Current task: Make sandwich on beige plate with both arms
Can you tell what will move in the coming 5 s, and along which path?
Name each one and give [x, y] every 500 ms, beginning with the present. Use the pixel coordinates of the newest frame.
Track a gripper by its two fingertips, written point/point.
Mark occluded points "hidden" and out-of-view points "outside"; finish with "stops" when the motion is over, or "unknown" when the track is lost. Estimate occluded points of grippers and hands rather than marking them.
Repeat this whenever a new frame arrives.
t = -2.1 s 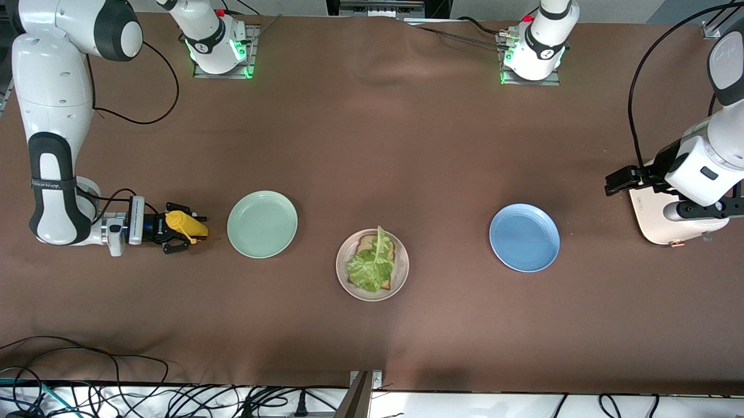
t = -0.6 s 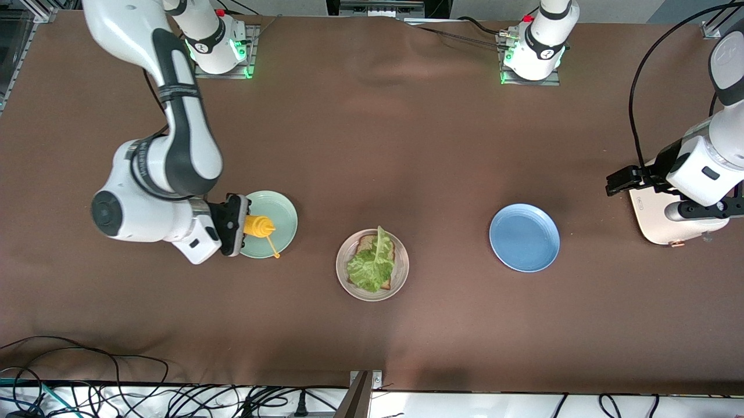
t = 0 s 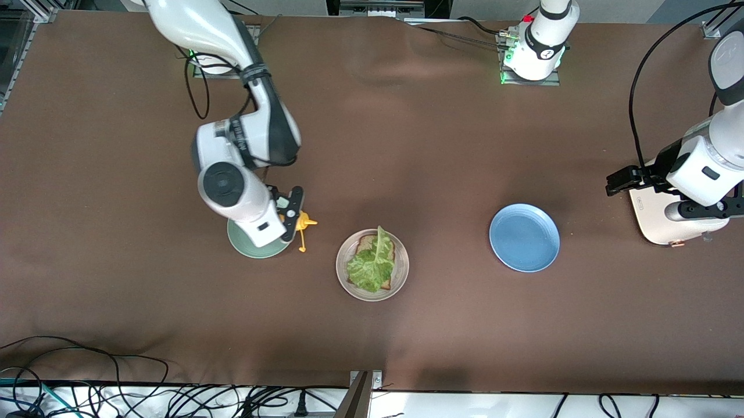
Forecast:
yellow mustard bottle: [296, 221] [296, 219] [302, 242] [297, 256] [312, 253] [316, 252] [304, 257] [283, 249] [228, 233] [189, 214] [187, 207]
robot's right gripper: [269, 222]/[270, 217] [287, 226]/[288, 222] [288, 251]/[288, 247] [280, 264]/[281, 261] [293, 263]/[294, 259] [298, 261]/[298, 258] [287, 269]/[288, 265] [263, 252]/[265, 248] [223, 233]/[224, 229] [203, 216]/[203, 211] [209, 205]/[209, 202]

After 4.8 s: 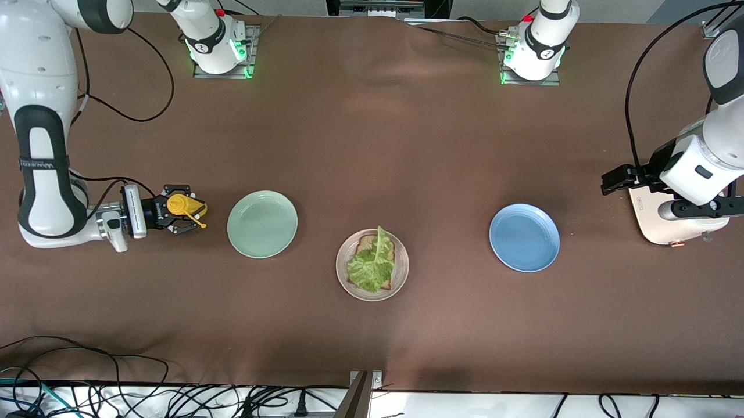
robot's left gripper: [604, 190]/[648, 188] [607, 191]/[652, 189] [608, 191]/[653, 189] [637, 195]/[680, 188] [664, 202]/[702, 194] [700, 192]/[742, 184] [706, 194]/outside [701, 181]/[738, 178] [704, 170]/[734, 168] [712, 168]/[719, 167] [730, 158]/[736, 158]
robot's right gripper: [208, 207]/[207, 203] [212, 210]/[211, 206] [217, 216]/[217, 213] [213, 220]/[212, 213] [203, 232]/[199, 205] [180, 231]/[176, 203] [134, 228]/[129, 196] [93, 221]/[101, 185] [78, 204]/[102, 171] [74, 167]/[113, 152] [85, 148]/[131, 140]

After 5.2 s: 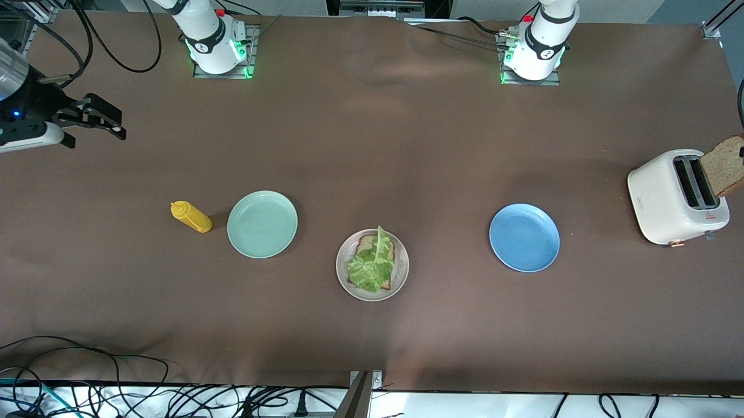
toasted bread slice: [727, 165] [676, 173] [588, 193] [510, 216] [455, 233] [401, 251] [374, 260] [371, 262] stops
robot's left gripper: [743, 152]/outside [696, 158]/[700, 158] [606, 179]/[609, 177] [506, 208]/[508, 205] [425, 235]/[428, 232] [386, 240]/[389, 238] [364, 242]/[366, 240] [370, 253]/[372, 251] [365, 251]/[367, 249] stops
robot's right gripper: [74, 143]/[121, 136] [75, 145]/[122, 138] [74, 146]/[121, 139] [71, 146]/[118, 140] [67, 145]/[114, 139] [64, 145]/[111, 139] [59, 144]/[106, 139] [47, 142]/[95, 138] stops

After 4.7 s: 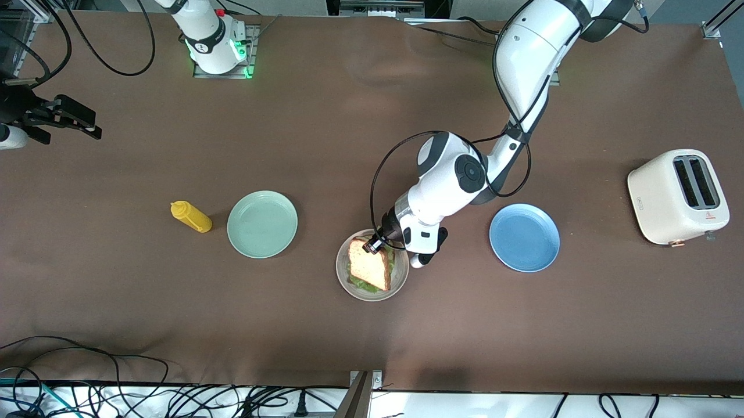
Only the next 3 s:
robot's left gripper: [363, 249]/[365, 246] [365, 245]/[367, 242] [370, 239]/[372, 237] [372, 240]/[377, 234] [368, 247]/[386, 227] [379, 243]/[399, 220] [442, 232]/[469, 209]

